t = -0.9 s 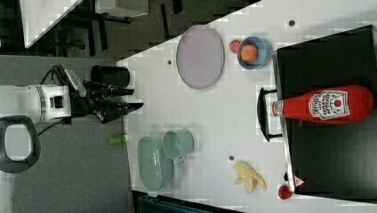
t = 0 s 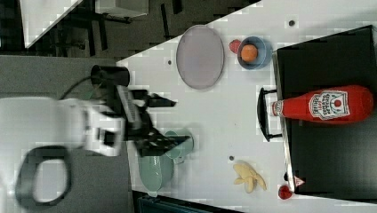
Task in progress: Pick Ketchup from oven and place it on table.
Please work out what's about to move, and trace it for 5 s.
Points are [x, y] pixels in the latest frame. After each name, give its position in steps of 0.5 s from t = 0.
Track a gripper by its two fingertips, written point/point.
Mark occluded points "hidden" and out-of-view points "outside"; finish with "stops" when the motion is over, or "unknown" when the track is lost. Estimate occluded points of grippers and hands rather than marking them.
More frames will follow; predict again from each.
red plush ketchup bottle: [327, 105] [327, 105] [327, 105] [327, 105] [327, 105] [301, 90] [286, 84] [285, 91] stops
black two-finger gripper: [176, 104]/[190, 137] [237, 96]/[247, 136] [300, 92]/[308, 138] [320, 94]/[322, 137] [316, 88]/[318, 127] [239, 73]/[246, 105] [182, 73]/[191, 97] [161, 93]/[169, 107] [190, 89]/[200, 103] [207, 98]/[219, 115] [204, 99]/[216, 118]

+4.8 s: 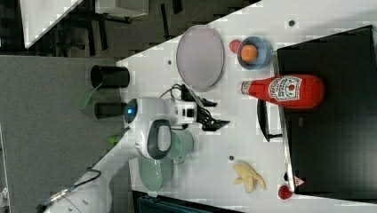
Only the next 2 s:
black two-finger gripper: [217, 104]/[230, 122] [183, 92]/[194, 112] [149, 80]/[157, 103] [120, 71]/[127, 95] [127, 75]/[141, 98]

